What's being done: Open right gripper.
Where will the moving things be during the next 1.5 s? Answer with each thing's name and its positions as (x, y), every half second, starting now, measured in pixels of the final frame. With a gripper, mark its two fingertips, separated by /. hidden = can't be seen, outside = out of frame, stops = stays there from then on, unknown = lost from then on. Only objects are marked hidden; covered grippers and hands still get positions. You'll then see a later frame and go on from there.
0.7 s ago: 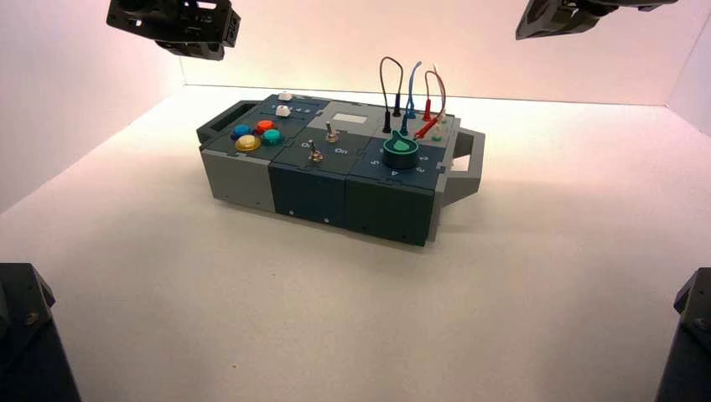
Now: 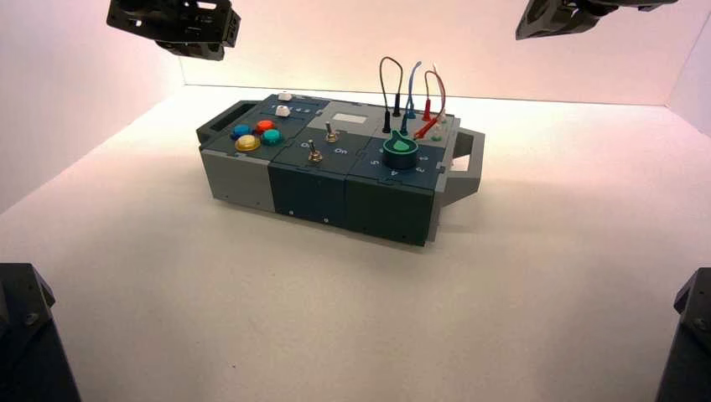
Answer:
right gripper: (518, 39)/(517, 37) (529, 38)/(509, 38) (539, 41)/(498, 40) (545, 30)/(495, 29)

